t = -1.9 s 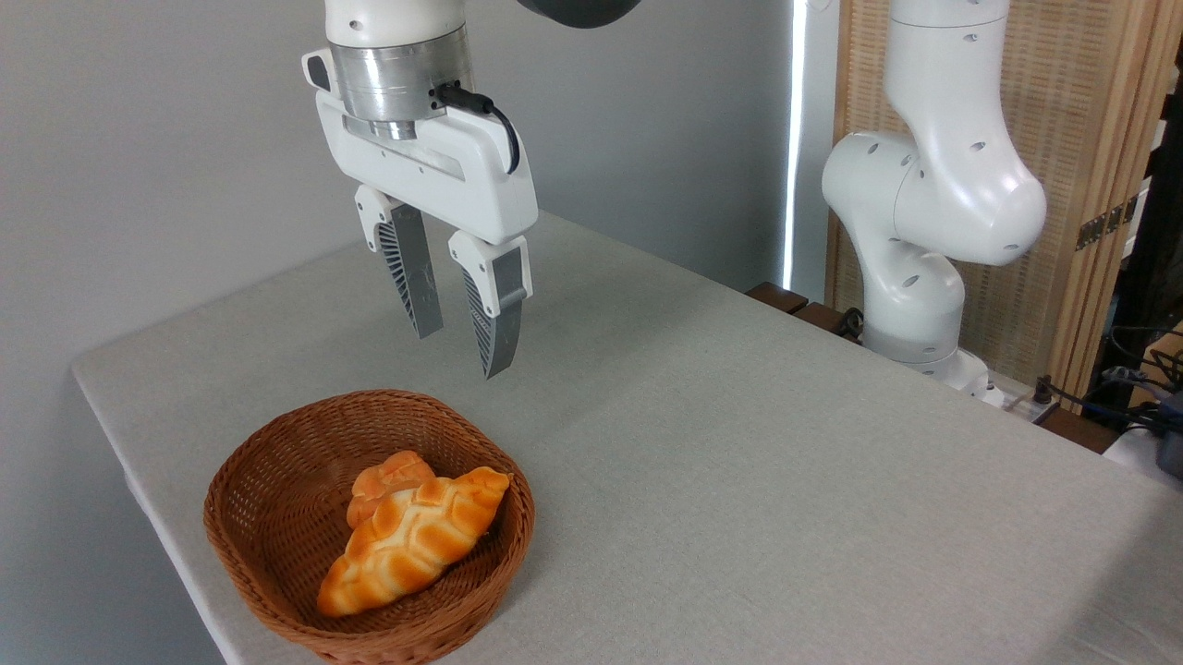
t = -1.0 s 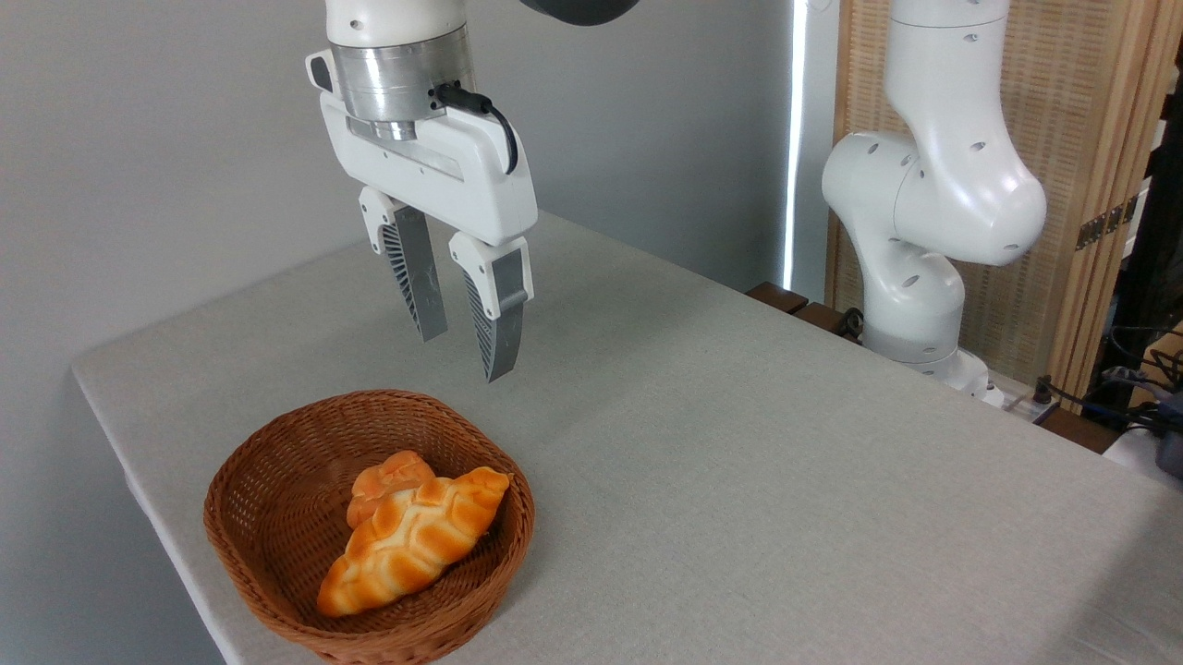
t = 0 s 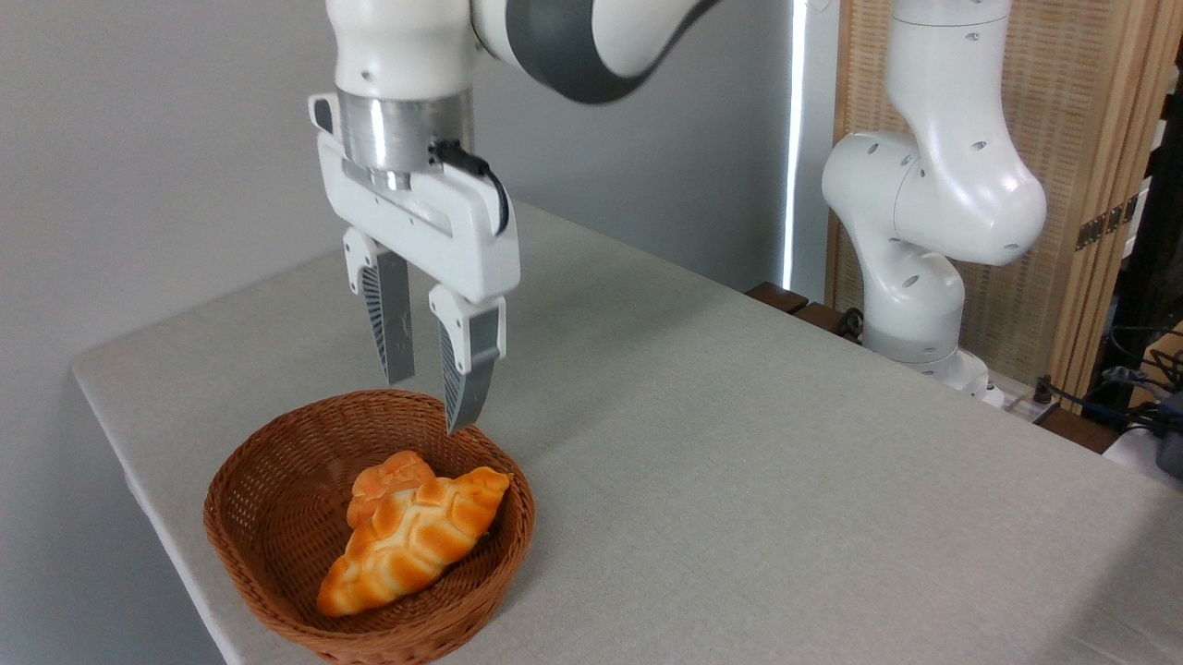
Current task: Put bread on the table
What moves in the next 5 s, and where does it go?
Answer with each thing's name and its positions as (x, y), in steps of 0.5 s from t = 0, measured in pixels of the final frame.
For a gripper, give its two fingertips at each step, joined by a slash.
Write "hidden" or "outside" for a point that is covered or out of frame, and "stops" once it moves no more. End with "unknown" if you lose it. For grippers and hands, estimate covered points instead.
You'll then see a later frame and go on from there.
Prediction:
long braided bread: (410, 541) (410, 541) (410, 541) (410, 541) (410, 541) (410, 541) (410, 541) (408, 543) (408, 543) (400, 528) (394, 507)
robot gripper: (401, 381)/(460, 429) (414, 440)/(471, 491) (433, 446)/(484, 501) (436, 457)/(483, 514) (432, 479)/(477, 532) (431, 489)/(474, 540) (431, 495)/(473, 545) (434, 497)/(466, 538) (436, 501)/(460, 530) (426, 483)/(450, 513) (417, 462)/(441, 491)

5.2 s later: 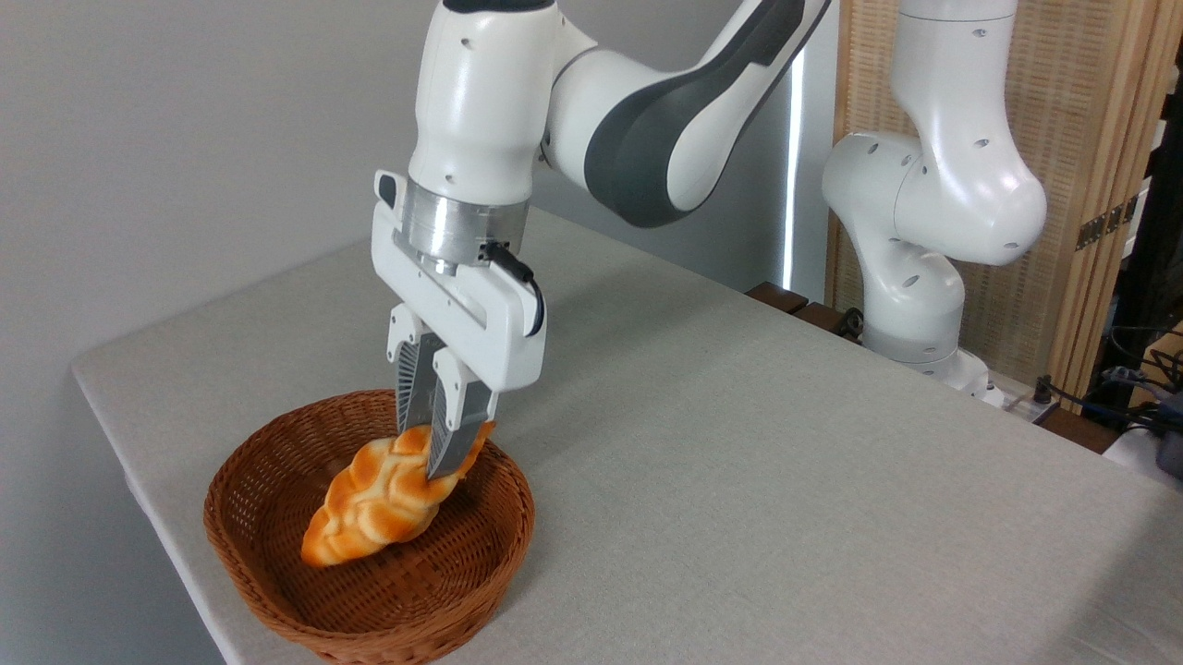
long braided bread: (394, 491) (462, 386) (538, 355) (541, 366) (543, 377) (563, 389) (577, 393) stops
robot gripper: (416, 447)/(440, 477) (477, 344)/(505, 373) (549, 316)/(575, 342) (551, 329)/(575, 355) (553, 342)/(575, 368) (548, 334)/(582, 372) (531, 320)/(570, 362) (498, 300)/(548, 345) (476, 298)/(540, 345) (467, 305)/(532, 350) (462, 316)/(524, 356)

